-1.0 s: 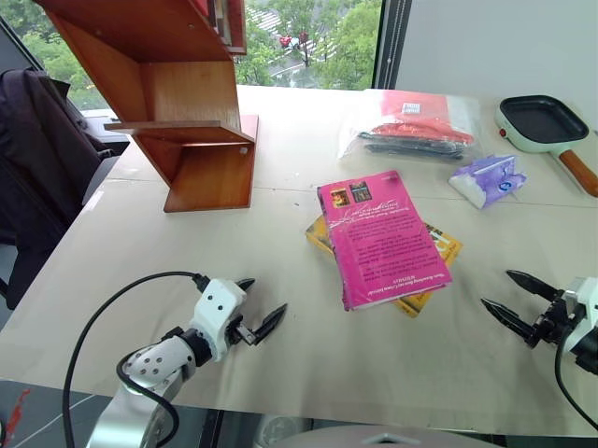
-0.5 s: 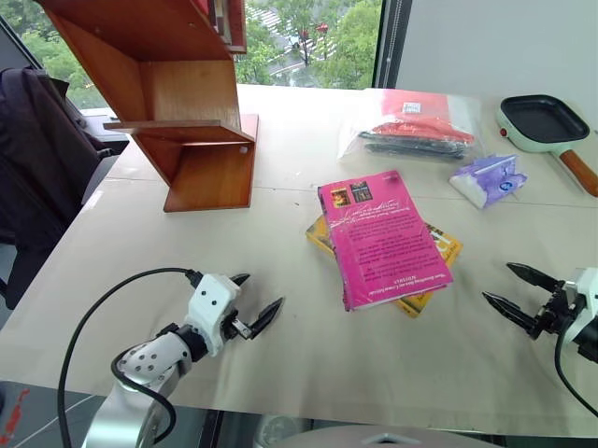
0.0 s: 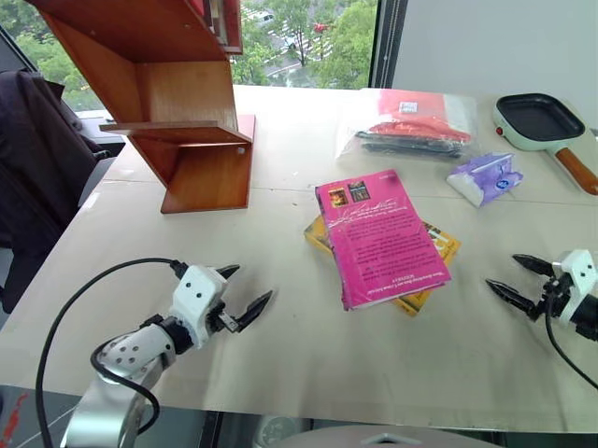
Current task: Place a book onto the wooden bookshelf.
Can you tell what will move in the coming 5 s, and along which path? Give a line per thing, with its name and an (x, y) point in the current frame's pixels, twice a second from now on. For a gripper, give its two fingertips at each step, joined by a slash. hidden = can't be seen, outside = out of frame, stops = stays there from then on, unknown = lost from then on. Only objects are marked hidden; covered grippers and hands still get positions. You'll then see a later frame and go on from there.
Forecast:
pink paperback book: (382, 239) (379, 237) (371, 239) (347, 246) (339, 250) (342, 250) (327, 227) (295, 167) (281, 109) (255, 85) (204, 80)
left gripper: (239, 266)/(273, 290) (240, 248)/(266, 284) (239, 251)/(265, 288) (237, 258)/(264, 293) (257, 258)/(277, 279) (315, 261)/(309, 272) (317, 238)/(313, 248) (287, 185)/(286, 197) (258, 115)/(263, 131) (233, 88)/(238, 107) (189, 79)/(193, 98)
right gripper: (512, 256)/(485, 279) (468, 220)/(465, 224) (419, 217)/(417, 222) (391, 222)/(390, 227) (410, 219)/(408, 224) (446, 240)/(444, 245) (460, 248)/(458, 253) (455, 215)/(455, 227) (419, 149)/(423, 175) (409, 129)/(414, 155) (408, 127)/(413, 154)

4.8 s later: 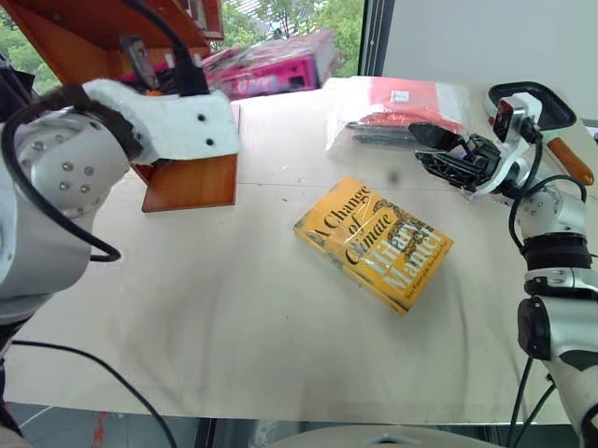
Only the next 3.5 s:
pink paperback book: (229, 77) (165, 84) (160, 92) (157, 101) (157, 101) (157, 102) (164, 104) (171, 106)
left gripper: (211, 77)/(215, 97) (157, 81)/(160, 99) (154, 86)/(157, 105) (148, 87)/(150, 111) (132, 86)/(129, 106) (139, 69)/(128, 87) (186, 158)/(196, 177) (232, 246)/(265, 267)
right gripper: (408, 126)/(414, 152) (406, 129)/(412, 157) (409, 118)/(406, 144) (411, 114)/(402, 138) (416, 123)/(410, 149) (422, 130)/(421, 158) (450, 188)/(438, 216) (477, 246)/(455, 274)

